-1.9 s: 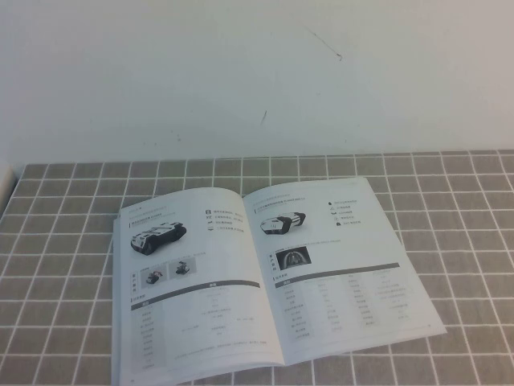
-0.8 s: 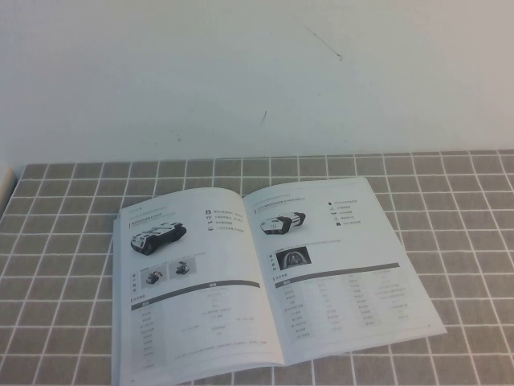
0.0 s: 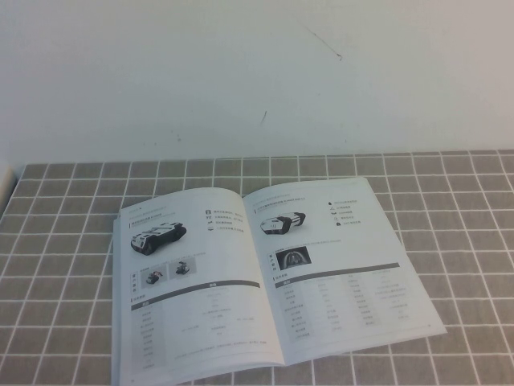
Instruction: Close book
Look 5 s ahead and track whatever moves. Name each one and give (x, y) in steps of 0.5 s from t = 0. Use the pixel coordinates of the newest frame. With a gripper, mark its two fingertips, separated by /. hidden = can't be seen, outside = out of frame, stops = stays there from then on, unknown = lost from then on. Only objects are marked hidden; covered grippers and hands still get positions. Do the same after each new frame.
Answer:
left gripper: outside outside outside outside outside (55, 295)/(59, 301) (101, 296)/(103, 301) (118, 283)/(119, 289) (127, 286)/(129, 293) (132, 274)/(133, 281) (133, 274)/(133, 281)
right gripper: outside outside outside outside outside (382, 219)/(386, 228) (371, 208)/(376, 217) (364, 221)/(370, 229) (366, 230)/(372, 238) (363, 227)/(369, 235) (352, 206)/(357, 214)

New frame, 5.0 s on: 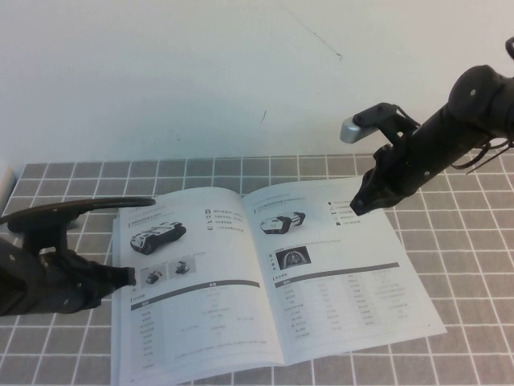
robot catalog book: (267, 280) (267, 280) (267, 280) (267, 280) (267, 280) (267, 280) (269, 278) (268, 276) (267, 280) (270, 278) (285, 271)
left gripper: (133, 274)/(133, 281) (136, 263)/(137, 269) (140, 266)/(140, 273) (138, 267)/(138, 274) (137, 268)/(137, 275) (142, 264)/(142, 271) (155, 255)/(155, 262) (175, 243)/(173, 250) (146, 253)/(144, 260) (153, 259)/(152, 266) (178, 245)/(176, 253)
right gripper: (352, 206)/(357, 214) (363, 233)/(369, 240) (362, 244)/(369, 252) stops

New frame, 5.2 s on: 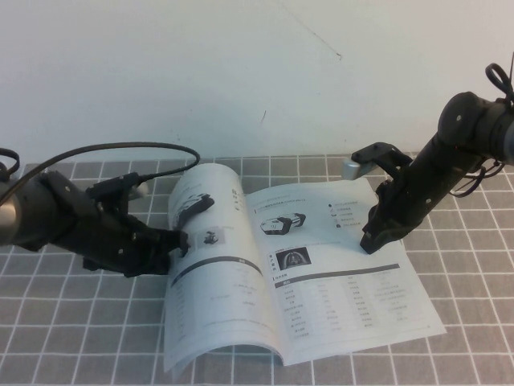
robot catalog book: (291, 269) (313, 256) (332, 254) (342, 259) (339, 268) stops
left gripper: (187, 240)/(186, 248) (233, 202)/(233, 209) (267, 193)/(267, 200) (267, 179)/(267, 187) (223, 146)/(220, 158) (150, 135)/(146, 149) (47, 213)/(43, 226) outside outside (6, 326)/(8, 335) (10, 348)/(14, 355)
right gripper: (361, 245)/(369, 253) (359, 245)/(365, 253) (373, 216)/(383, 226) (384, 192)/(396, 204) (358, 241)/(366, 250) (358, 244)/(366, 251) (449, 153)/(460, 166) outside outside outside outside

